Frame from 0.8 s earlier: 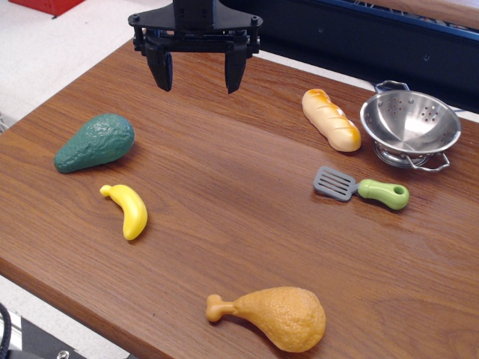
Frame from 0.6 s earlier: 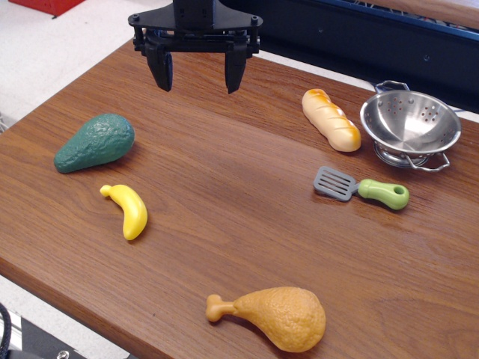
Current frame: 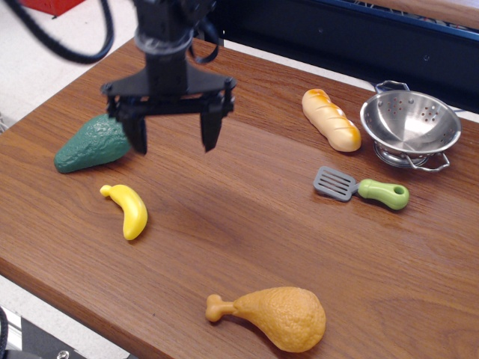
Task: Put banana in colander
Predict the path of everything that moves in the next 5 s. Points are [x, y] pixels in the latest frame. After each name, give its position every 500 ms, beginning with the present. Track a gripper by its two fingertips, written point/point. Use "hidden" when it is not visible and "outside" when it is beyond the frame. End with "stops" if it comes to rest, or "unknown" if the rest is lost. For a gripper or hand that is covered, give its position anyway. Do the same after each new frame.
yellow toy banana: [130, 209] [130, 209] [130, 209] [143, 201] [194, 162] [247, 122] [311, 82] [369, 91] [389, 111] [401, 127] [409, 133]
black robot gripper: [142, 154]/[208, 151] [121, 182]/[186, 176] [99, 211]/[162, 206] [123, 206]/[170, 202] [179, 165]/[217, 163] [236, 125]/[267, 124] [299, 85]/[329, 85] [358, 94]/[389, 94] [374, 111]/[411, 110] [371, 117]/[423, 116] [366, 116]/[430, 114]

